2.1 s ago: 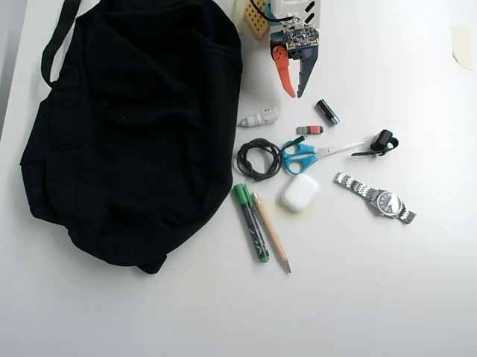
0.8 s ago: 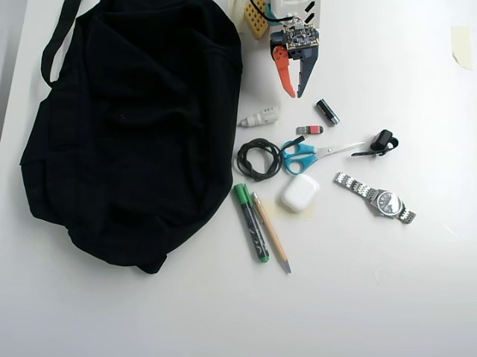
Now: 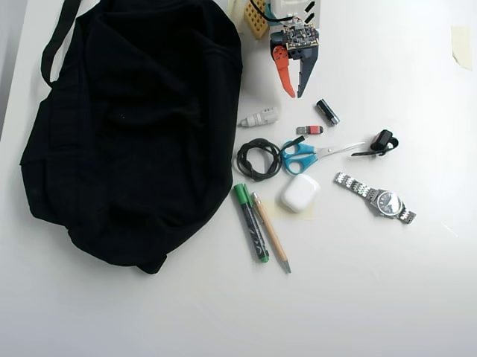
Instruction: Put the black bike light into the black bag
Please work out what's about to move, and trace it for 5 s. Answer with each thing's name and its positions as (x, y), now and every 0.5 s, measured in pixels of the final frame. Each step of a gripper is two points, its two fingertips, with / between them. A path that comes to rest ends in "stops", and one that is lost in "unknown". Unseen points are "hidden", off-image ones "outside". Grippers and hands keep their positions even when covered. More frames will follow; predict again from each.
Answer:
orange and grey gripper: (294, 97)/(299, 97) (294, 97)/(299, 97) (294, 97)/(299, 97) (294, 97)/(299, 97) (306, 102)/(312, 102) (328, 89)/(335, 87) (353, 109)/(360, 107) (379, 130)/(386, 126) (394, 147)/(401, 142) (373, 148)/(382, 144) (373, 154)/(383, 148)

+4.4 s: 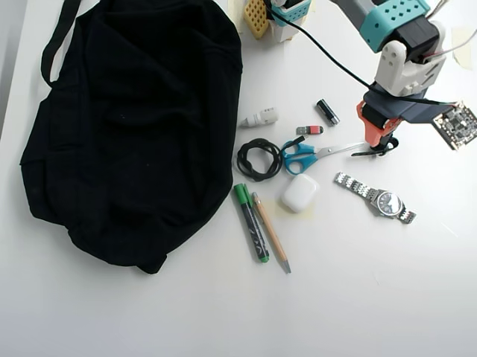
orange and grey gripper: (373, 147)/(382, 143) (373, 153)/(383, 147) (373, 159)/(384, 151) (380, 160)/(394, 150) (391, 158)/(410, 144) (397, 150)/(413, 136) (386, 156)/(408, 138) (378, 153)/(407, 131) (366, 153)/(400, 130) (377, 151)/(408, 129) (385, 150)/(414, 130)

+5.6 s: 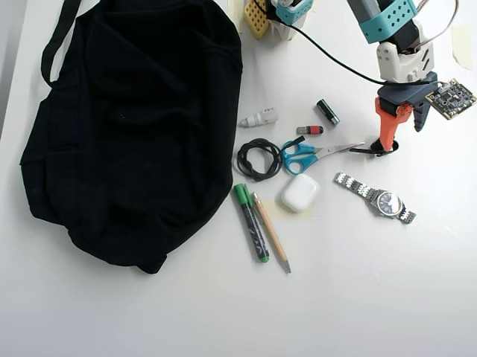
orange and grey gripper: (388, 150)/(417, 132) (385, 153)/(415, 134) (385, 155)/(417, 136) (389, 152)/(421, 133) (382, 152)/(414, 133) (375, 151)/(407, 134) (366, 155)/(407, 137) (371, 159)/(412, 141) (374, 162)/(416, 143) (379, 156)/(425, 136) (371, 157)/(423, 135)

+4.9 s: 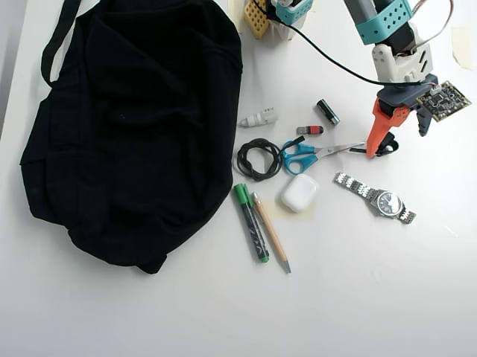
black bike light: (382, 145) (382, 145) (382, 145) (382, 145) (382, 145) (383, 145) (384, 145) (386, 146) (387, 144) (386, 148) (385, 154)
orange and grey gripper: (370, 158)/(423, 136) (377, 155)/(426, 132) (376, 152)/(425, 131) (371, 149)/(420, 129) (369, 149)/(418, 132) (369, 148)/(417, 134) (371, 148)/(414, 135) (375, 148)/(409, 139) (374, 147)/(403, 139) (374, 149)/(399, 143) (374, 153)/(395, 148)

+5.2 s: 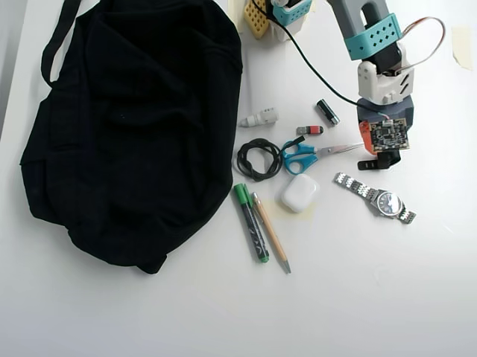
black bike light: (385, 157) (380, 157) (375, 156) (369, 155) (359, 150) (330, 138) (266, 120) (200, 112) (165, 111) (153, 107) (149, 106)
orange and grey gripper: (374, 155)/(394, 150) (370, 154)/(388, 148) (365, 154)/(383, 147) (359, 152)/(377, 145) (349, 144)/(365, 138) (319, 129)/(336, 124) (256, 107)/(274, 105) (192, 100)/(208, 103) (158, 95)/(174, 104) (253, 106)/(263, 110) (312, 93)/(320, 93)

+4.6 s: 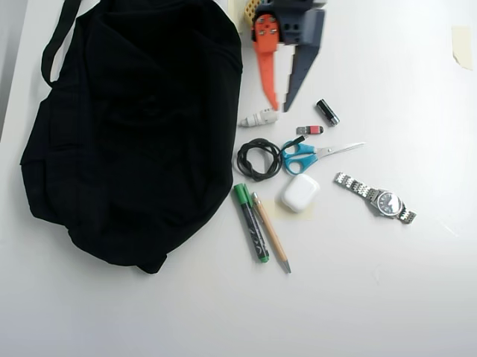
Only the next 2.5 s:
orange and grey gripper: (277, 110)/(285, 112) (321, 89)/(328, 88) (329, 91)/(336, 90) (310, 99)/(316, 99) (301, 99)/(307, 99) (300, 99)/(306, 99)

